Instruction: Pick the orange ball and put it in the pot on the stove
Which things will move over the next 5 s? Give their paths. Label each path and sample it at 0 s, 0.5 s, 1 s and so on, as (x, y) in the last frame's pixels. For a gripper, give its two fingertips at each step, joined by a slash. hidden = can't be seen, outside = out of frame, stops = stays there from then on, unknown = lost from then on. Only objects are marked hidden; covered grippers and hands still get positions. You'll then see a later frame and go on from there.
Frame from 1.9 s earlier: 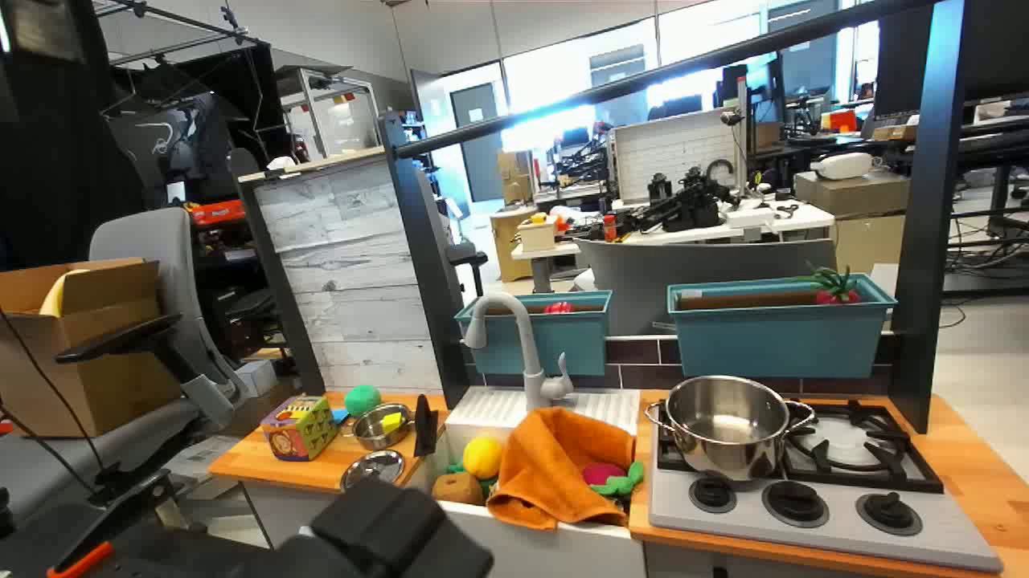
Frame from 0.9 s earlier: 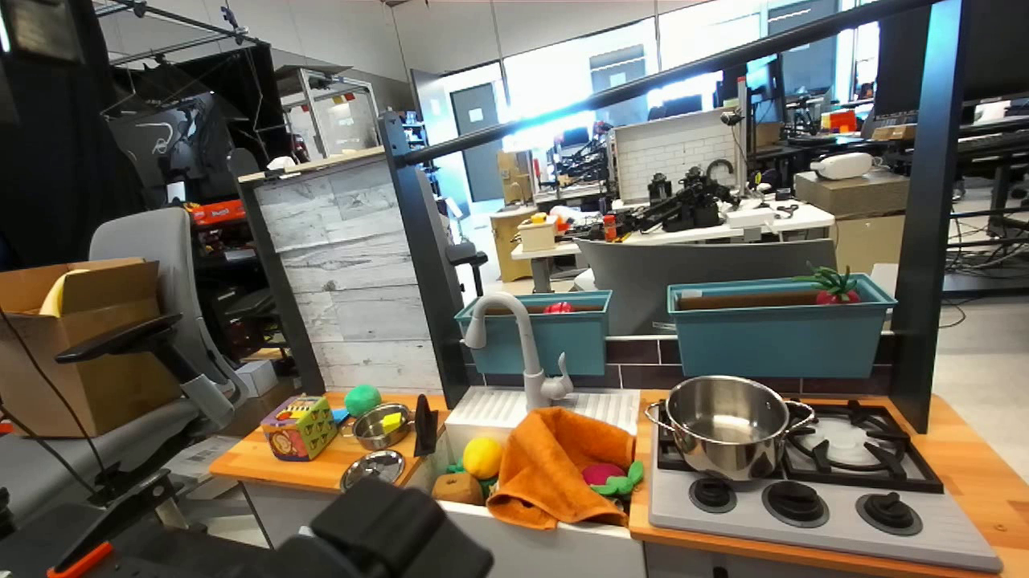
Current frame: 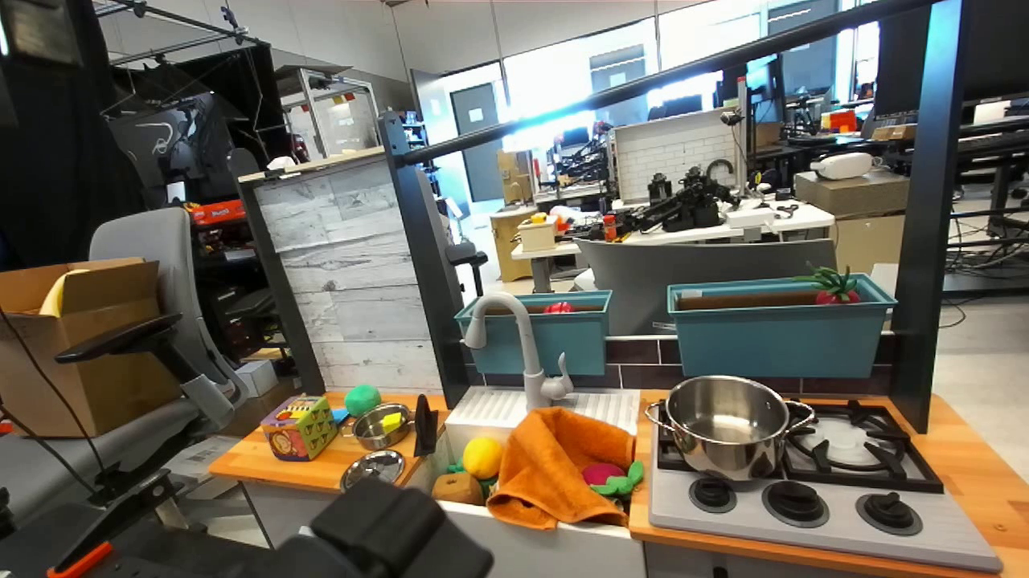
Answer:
gripper: (48, 60)/outside (48, 60)/outside (48, 60)/outside (48, 60)/outside (48, 60)/outside (86, 61)/(31, 121) (216, 85)/(162, 131) (342, 133)/(282, 163) (421, 216)/(361, 231) (485, 309)/(428, 314) (517, 377)/(465, 369)

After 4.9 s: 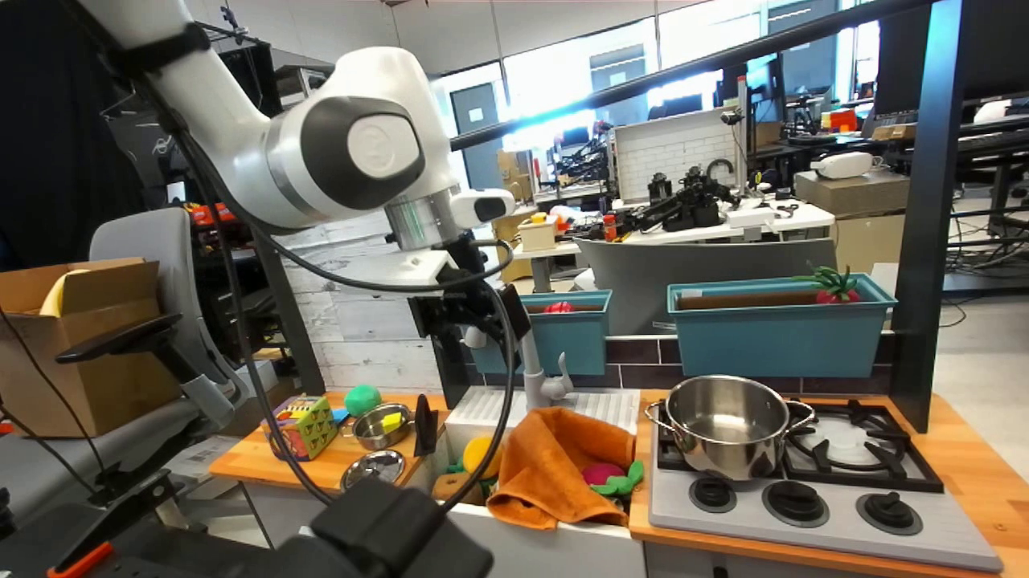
orange ball: (484, 458) (484, 458) (484, 458) (484, 458) (492, 459) (495, 449) (498, 438) (526, 416) (629, 382) (729, 316) (703, 299)
gripper: (513, 366)/(459, 361) (513, 388)/(465, 379) (505, 413)/(461, 405) (507, 442)/(464, 434) (517, 460)/(481, 452) (507, 461)/(493, 458) (502, 436)/(493, 434) (509, 421)/(499, 419) (629, 391)/(616, 388) (733, 318)/(717, 312) (705, 301)/(694, 296)

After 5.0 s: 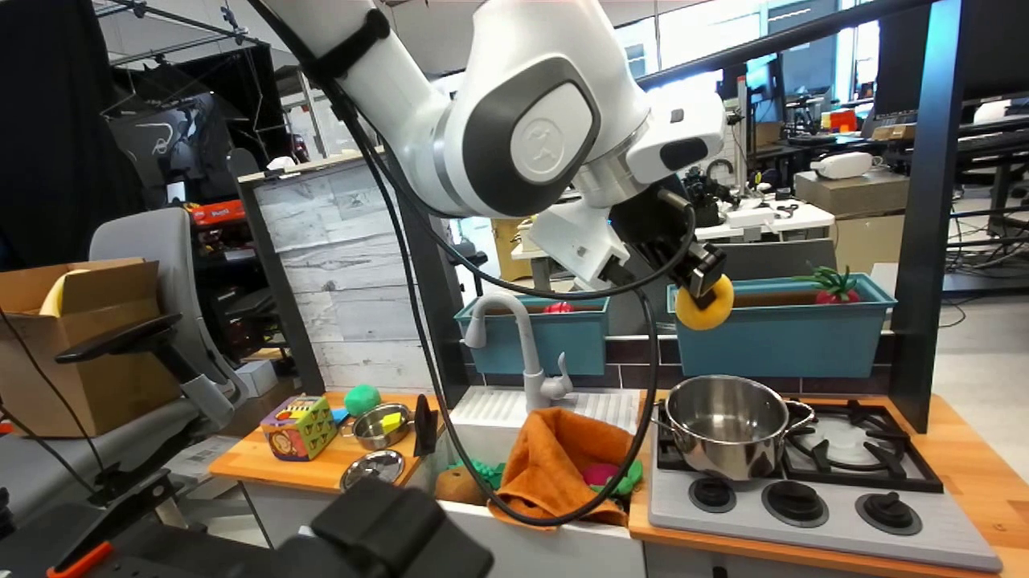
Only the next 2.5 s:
orange ball: (703, 299) (692, 323) (701, 343) (713, 410) (717, 426) (719, 427)
gripper: (705, 301)/(694, 296) (689, 327)/(679, 322) (705, 344)/(691, 335) (725, 367)/(681, 338) (727, 369)/(673, 334) (724, 370)/(670, 335)

